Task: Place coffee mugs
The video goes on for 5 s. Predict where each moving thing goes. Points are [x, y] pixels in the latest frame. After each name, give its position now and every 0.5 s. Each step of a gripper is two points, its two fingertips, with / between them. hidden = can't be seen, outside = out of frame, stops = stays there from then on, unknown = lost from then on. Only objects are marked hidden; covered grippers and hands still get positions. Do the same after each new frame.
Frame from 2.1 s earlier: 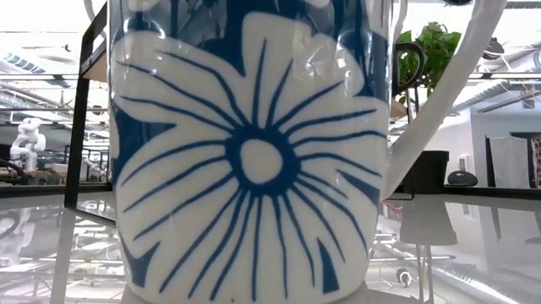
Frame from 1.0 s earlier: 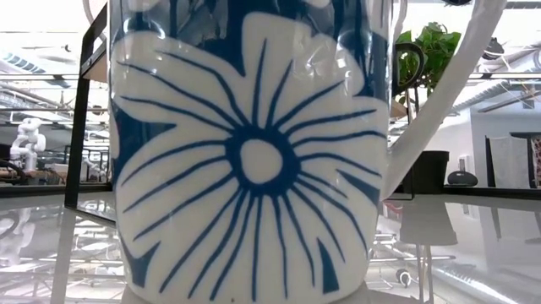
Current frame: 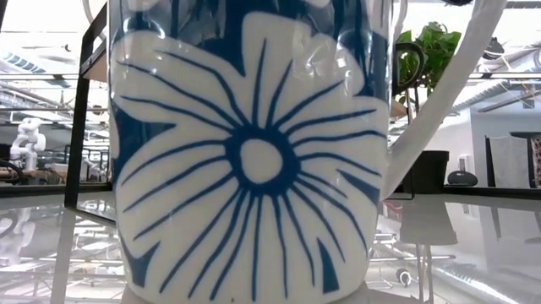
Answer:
robot's left gripper: [237, 32]/[245, 17] [237, 37]/[242, 31] [235, 36]/[238, 33] [220, 37]/[224, 34] [216, 31]/[225, 20] [200, 8]/outside outside outside outside outside outside
robot's right gripper: outside outside outside outside outside outside outside outside outside outside outside/[379, 22]

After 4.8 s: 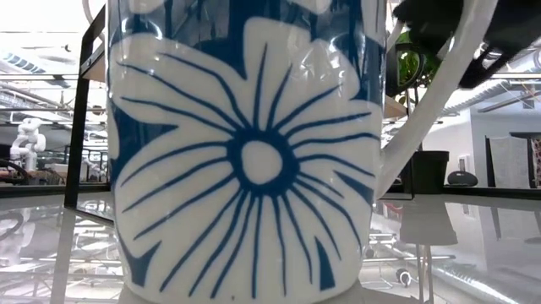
blue and white flower mug: [256, 139] [256, 119] [352, 70] [448, 29] hidden hidden hidden hidden hidden [242, 3] [256, 8]
grey mug with white leaf pattern: hidden hidden hidden [284, 15] [284, 15] [284, 15] [285, 15] [290, 16] [295, 16] stops
robot's right gripper: outside outside/[358, 33] outside outside outside outside outside outside outside outside outside

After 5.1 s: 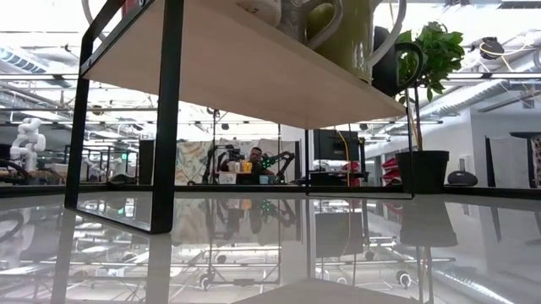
blue and white flower mug: [260, 9] [249, 6] stops
robot's left gripper: outside outside outside outside outside outside outside [180, 6]/outside [215, 31]/[220, 28] [223, 45]/[224, 43] [231, 56]/[232, 55]

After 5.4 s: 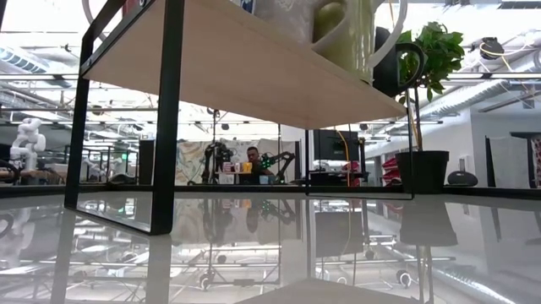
robot's left gripper: [230, 51]/[230, 49] [223, 46]/[222, 44] [215, 13]/[215, 10] outside outside outside outside outside outside outside outside
robot's right gripper: outside outside outside outside outside outside outside outside outside [479, 8]/[479, 8] [479, 23]/[479, 23]

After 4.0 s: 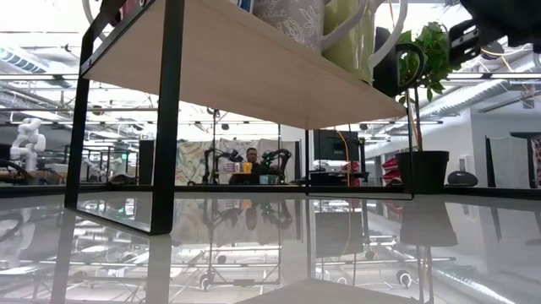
robot's left gripper: outside outside outside [155, 4]/[155, 3] [145, 32]/[145, 32] [140, 58]/[140, 58] [138, 50]/[138, 50] [139, 49]/[139, 49] [139, 50]/[139, 50] [140, 51]/[140, 51] [141, 54]/[141, 54]
robot's right gripper: outside [479, 8]/[479, 8] [479, 23]/[479, 23] [449, 36]/[449, 36] [432, 46]/[432, 46] [423, 49]/[423, 49] [417, 59]/[417, 59] [413, 68]/[413, 68] [431, 64]/[431, 64] [436, 64]/[436, 64] [436, 64]/[436, 64]

